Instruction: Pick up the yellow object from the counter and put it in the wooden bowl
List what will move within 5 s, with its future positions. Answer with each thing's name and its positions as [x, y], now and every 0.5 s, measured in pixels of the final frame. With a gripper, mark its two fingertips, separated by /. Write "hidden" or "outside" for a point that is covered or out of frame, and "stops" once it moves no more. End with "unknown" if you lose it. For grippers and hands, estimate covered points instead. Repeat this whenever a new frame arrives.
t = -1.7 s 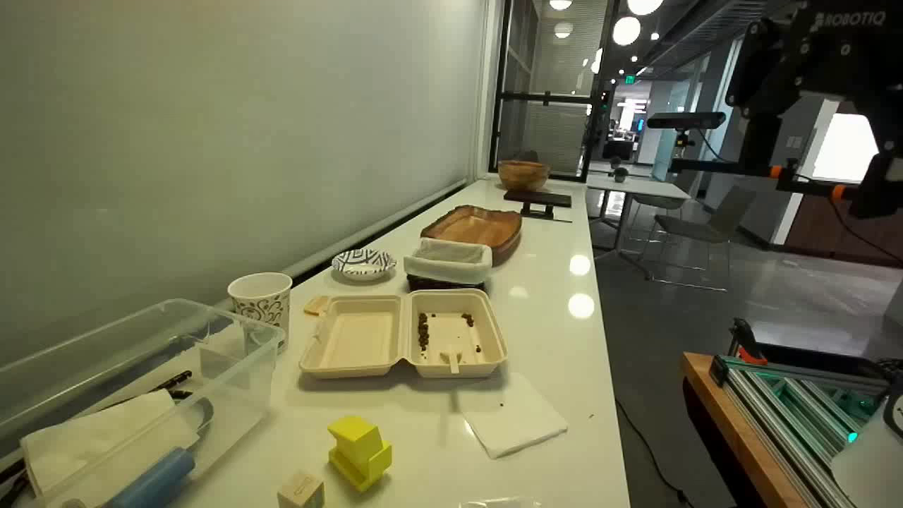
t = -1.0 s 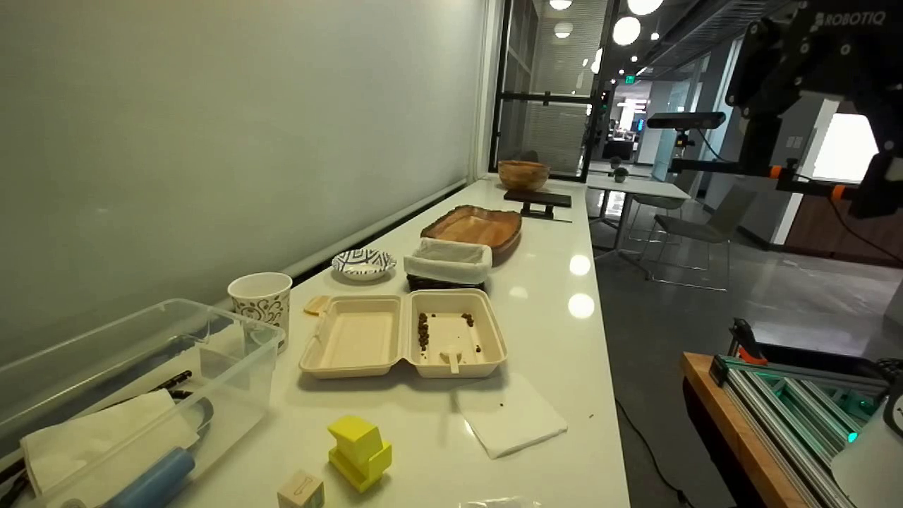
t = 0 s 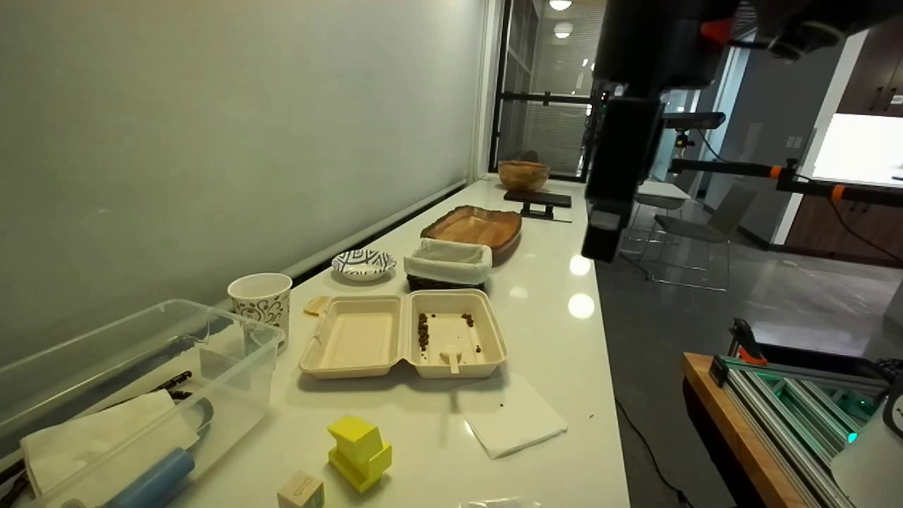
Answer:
gripper: [611, 225]/[596, 257] [544, 285]/[500, 312] [504, 345]/[453, 380] [467, 362]/[414, 398] [455, 373]/[400, 410] [447, 382]/[387, 419] [420, 404]/[354, 445] [404, 428]/[335, 473] [402, 437]/[336, 480] [397, 449]/[343, 486] [393, 454]/[350, 485]

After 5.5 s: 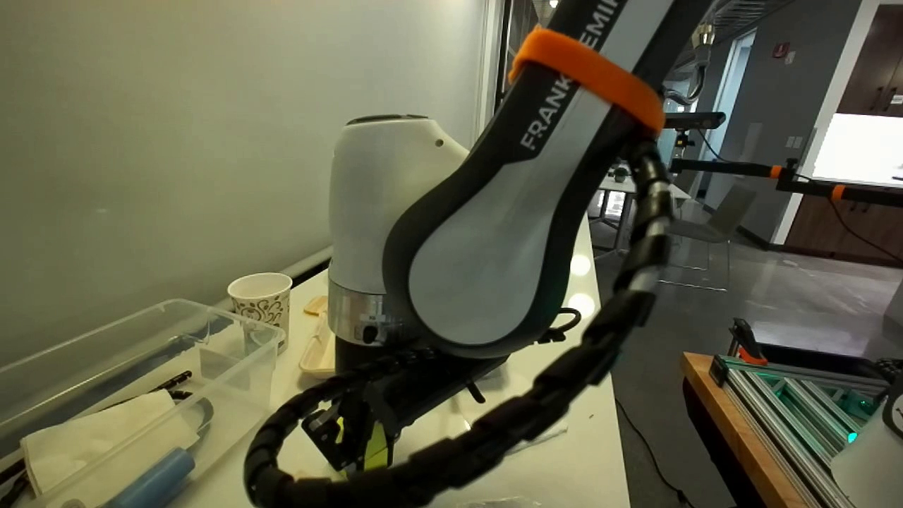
yellow plastic block: [361, 452] [360, 452] [360, 453] [360, 454] [358, 446] [354, 429] [350, 413] [354, 380] [360, 363] [278, 349] [98, 318]
gripper: [382, 460]/[357, 478] [382, 460]/[355, 479] [389, 452]/[348, 482] [393, 454]/[349, 487] [379, 461]/[346, 486] [374, 464]/[349, 483] [363, 437]/[337, 454] [367, 391]/[342, 407] [367, 385]/[342, 400] [358, 381]/[331, 395] [183, 381]/[134, 398]

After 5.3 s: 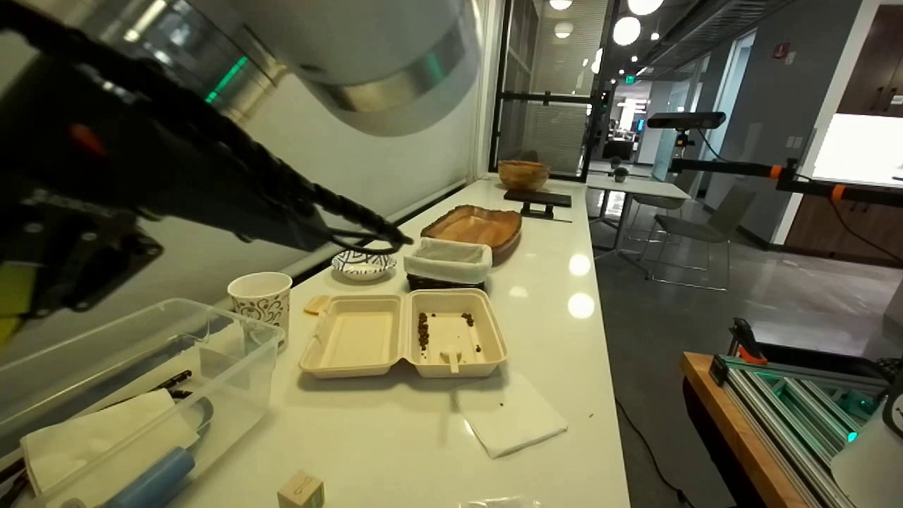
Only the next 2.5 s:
gripper: outside outside outside outside [149, 314]/outside [375, 285]/[326, 305]

